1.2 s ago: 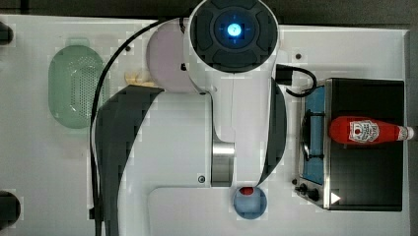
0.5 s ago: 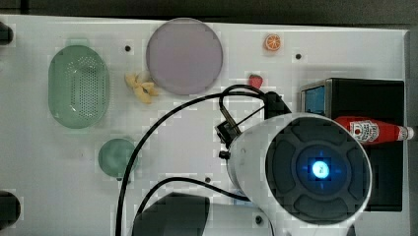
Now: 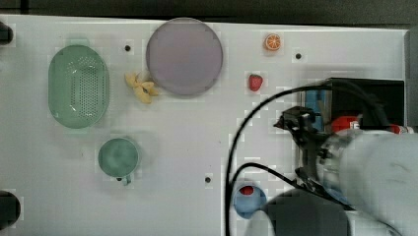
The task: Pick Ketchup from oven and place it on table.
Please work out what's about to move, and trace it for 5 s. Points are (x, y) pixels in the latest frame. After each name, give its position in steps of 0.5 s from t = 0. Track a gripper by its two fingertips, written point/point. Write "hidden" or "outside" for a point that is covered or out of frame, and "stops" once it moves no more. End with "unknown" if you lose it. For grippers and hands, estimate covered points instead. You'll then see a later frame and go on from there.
red ketchup bottle: (369, 131) hidden hidden hidden (377, 115) hidden hidden (235, 87) (233, 116) (227, 118) hidden
gripper: (328, 178)/(312, 132) (373, 164)/(370, 127) (359, 152)/(358, 119) (362, 148)/(362, 120) (368, 136)/(368, 111) (312, 105)/(300, 73) (224, 113)/(206, 90) (223, 137)/(209, 119) (225, 143)/(212, 126) (221, 140)/(203, 116) (237, 121)/(214, 90)

